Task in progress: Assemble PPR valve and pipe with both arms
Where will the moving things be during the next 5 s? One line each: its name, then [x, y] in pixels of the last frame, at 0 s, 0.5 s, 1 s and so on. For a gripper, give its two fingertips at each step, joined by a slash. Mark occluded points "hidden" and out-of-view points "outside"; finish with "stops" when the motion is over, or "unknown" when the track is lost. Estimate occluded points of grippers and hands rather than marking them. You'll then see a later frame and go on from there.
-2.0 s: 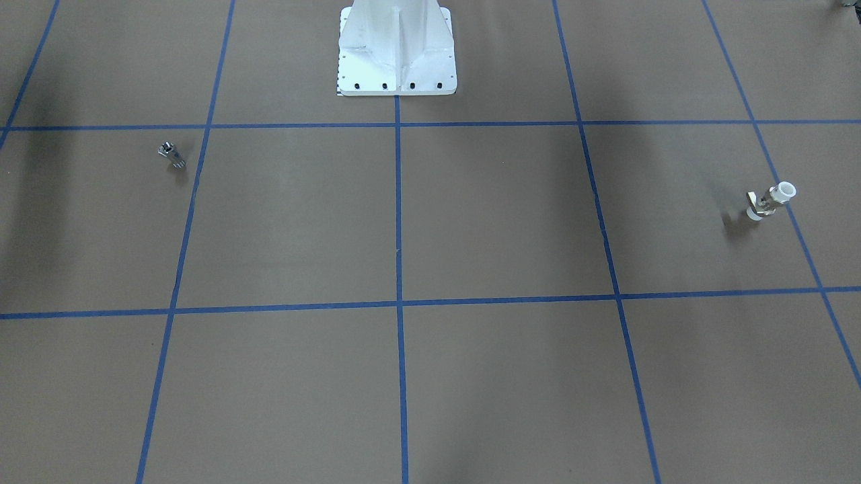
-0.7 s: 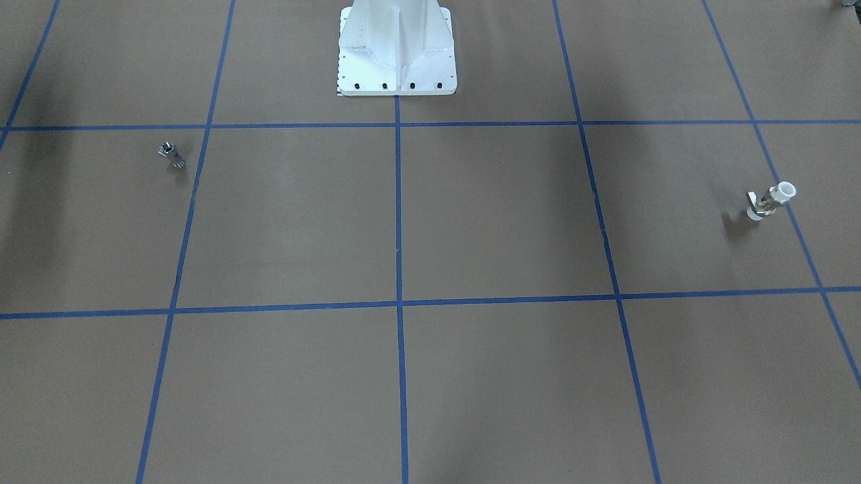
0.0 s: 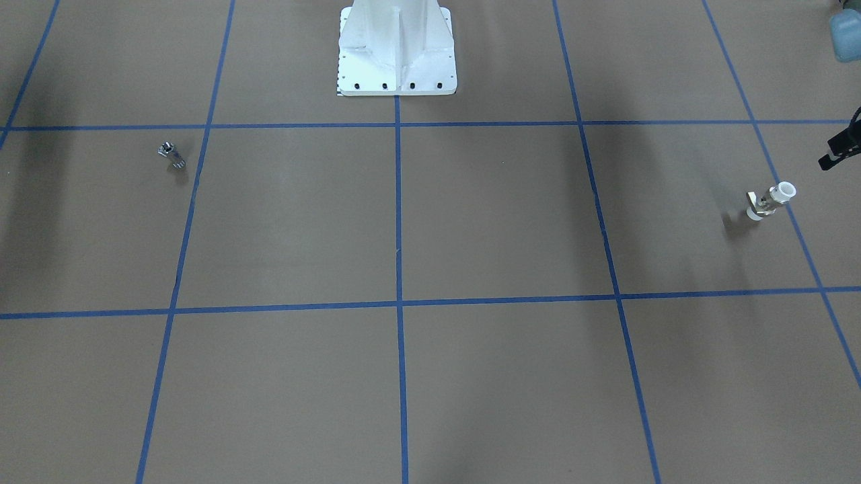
white PPR valve: [770, 202] [770, 202] [770, 202] [770, 202] [765, 203] [760, 204] [737, 204] [667, 208] [544, 223] [422, 239] [392, 244]
robot's left gripper: outside/[825, 162] [840, 184]/[793, 185] [814, 189]/[769, 189] [807, 194]/[766, 192] [795, 195]/[770, 194] [784, 198]/[767, 197] [760, 194]/[742, 194] [675, 193]/[657, 194] [528, 190]/[510, 195] [429, 221]/[413, 229] [403, 230]/[387, 241]

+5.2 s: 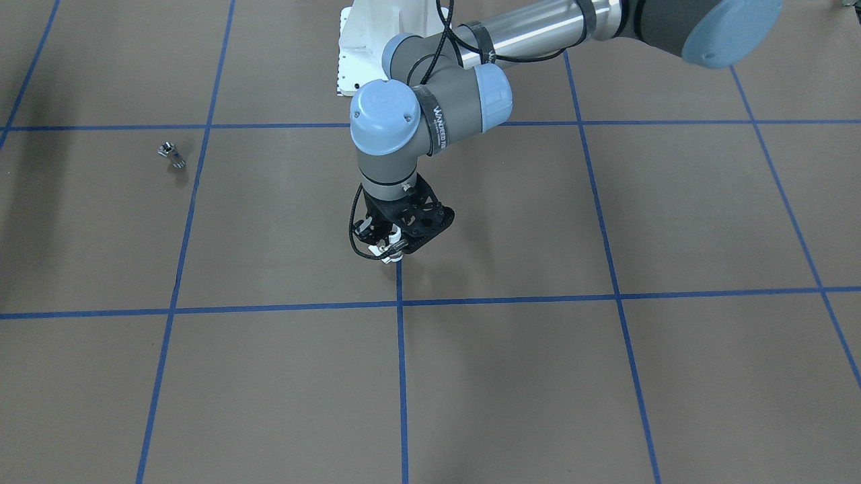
robot's left gripper: [403, 231]/[388, 241] [404, 231]/[389, 241] [406, 231]/[390, 242] [410, 231]/[394, 242] [420, 219]/[381, 245] [451, 191]/[410, 213] [532, 160]/[486, 167] [580, 156]/[534, 160] [592, 164]/[545, 166] stops
robot's right gripper: outside outside outside outside outside outside [40, 176]/outside [108, 161]/[61, 167] [167, 147]/[122, 154] [185, 141]/[146, 148] [188, 141]/[151, 148]

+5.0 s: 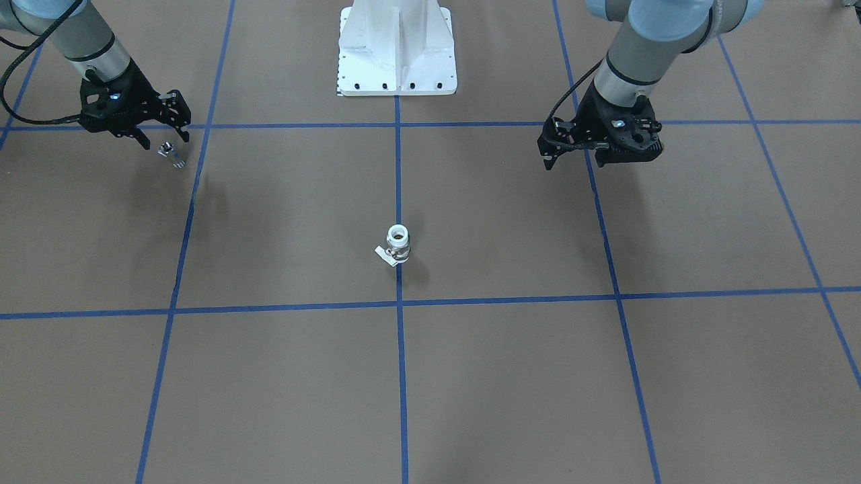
small metal pipe fitting: [171, 155] [171, 155] [171, 155] [171, 155] [171, 155] [171, 155] [175, 157] [180, 160] [185, 164] [261, 175] [311, 189]
robot's left gripper: [597, 164]/[549, 166] [597, 164]/[549, 166] [598, 163]/[550, 165] [598, 163]/[550, 165] [598, 163]/[550, 165] [598, 163]/[550, 165] [599, 162]/[551, 164] [600, 162]/[553, 164] [604, 157]/[557, 159] [633, 158]/[585, 159] [676, 170]/[625, 165]
robot's right gripper: [188, 142]/[151, 148] [188, 144]/[155, 150] [186, 146]/[157, 151] [186, 147]/[158, 151] [185, 147]/[157, 152] [184, 148]/[158, 152] [179, 150]/[163, 153] [175, 151]/[162, 153] [188, 157]/[174, 159] [267, 171]/[252, 172] [356, 195]/[340, 194]

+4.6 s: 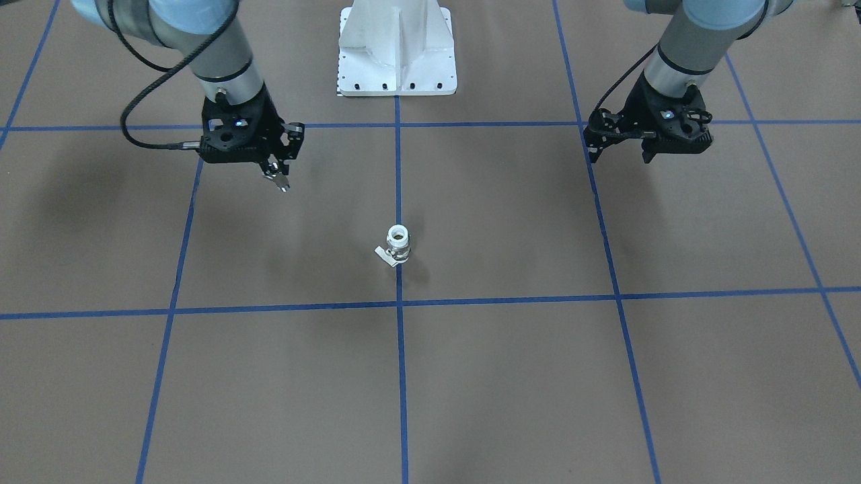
small metal pipe fitting: [277, 177] [319, 192] [361, 206] [404, 220] hidden hidden hidden hidden hidden hidden hidden
robot's left gripper: [642, 160]/[593, 159] [682, 172]/[632, 167] [689, 179]/[640, 172] stops
robot's right gripper: [286, 174]/[271, 174] [367, 199]/[352, 198] [399, 212]/[383, 210] [414, 223]/[398, 221] [409, 224]/[394, 223] [404, 226]/[389, 224] stops

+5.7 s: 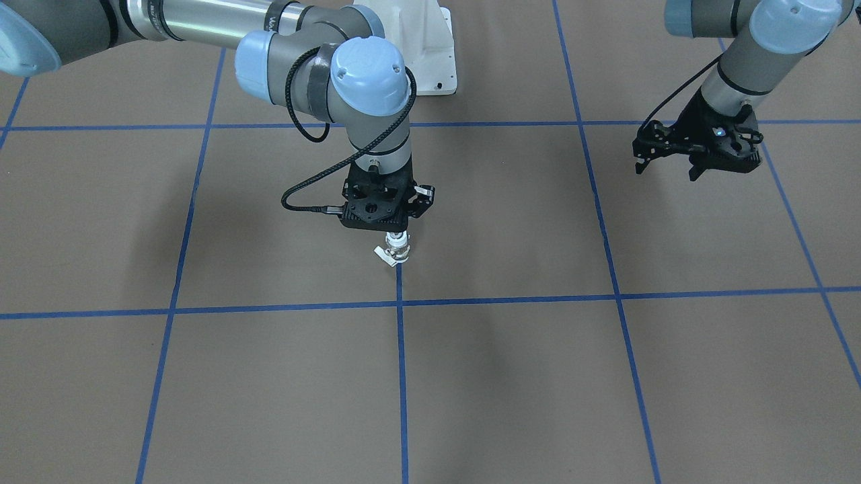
robot's left gripper: [689, 177]/[640, 170] [689, 176]/[640, 169] [691, 176]/[641, 169] [721, 174]/[671, 167] [795, 168]/[743, 158] outside/[812, 150] outside/[831, 152] outside/[835, 152] outside/[838, 157] stops
robot's right gripper: [401, 227]/[385, 225] [409, 227]/[377, 223] [416, 218]/[369, 214] [349, 187]/[297, 186] [235, 176]/[182, 176] [92, 187]/[42, 194] outside outside outside stops

